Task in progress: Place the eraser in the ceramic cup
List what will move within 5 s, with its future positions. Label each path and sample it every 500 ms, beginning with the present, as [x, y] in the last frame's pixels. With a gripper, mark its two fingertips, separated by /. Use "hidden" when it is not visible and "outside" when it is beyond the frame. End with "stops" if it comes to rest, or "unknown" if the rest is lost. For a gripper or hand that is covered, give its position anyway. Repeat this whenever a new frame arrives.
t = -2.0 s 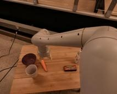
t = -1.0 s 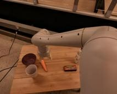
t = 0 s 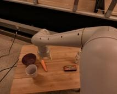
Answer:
robot's right gripper: [41, 62]/[52, 61] [41, 62]/[52, 61] [41, 62]/[52, 61] [41, 62]/[52, 61] [41, 62]/[52, 61] [41, 62]/[52, 61] [41, 62]/[52, 61] [41, 62]/[52, 61] [41, 62]/[52, 61] [41, 62]/[52, 61] [44, 59]/[55, 59]

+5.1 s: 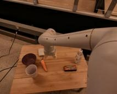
robot's right gripper: [46, 59]/[57, 59] [53, 60]/[64, 62] [54, 60]/[64, 63] [53, 61]/[63, 63] [49, 65]/[59, 65] [52, 65]/[62, 65] [56, 71]/[66, 70] [57, 74]/[67, 72] [57, 73]/[67, 72] [58, 73]/[68, 72] [57, 68]/[66, 66]

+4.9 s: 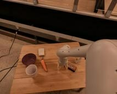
black and orange eraser: [71, 67] [70, 67] [70, 67] [70, 67] [70, 67] [70, 67] [70, 67] [70, 67] [70, 66] [68, 63] [63, 60]
robot's right gripper: [58, 69]/[67, 68] [57, 66]/[66, 64] [60, 66]/[69, 63] [62, 68]/[71, 65] [63, 68]/[72, 64] [65, 67]/[73, 63] [65, 68]/[72, 64] [66, 68]/[71, 66] [68, 66]/[69, 66] [67, 62]/[68, 62] [61, 59]/[62, 59]

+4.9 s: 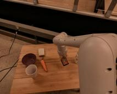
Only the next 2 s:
black and orange eraser: [64, 60] [56, 59] [49, 59] [42, 61] [37, 62]
robot's right gripper: [63, 59]/[63, 59] [55, 57]/[56, 57] [48, 58]/[49, 58] [41, 59]/[42, 59] [35, 59]/[36, 59]

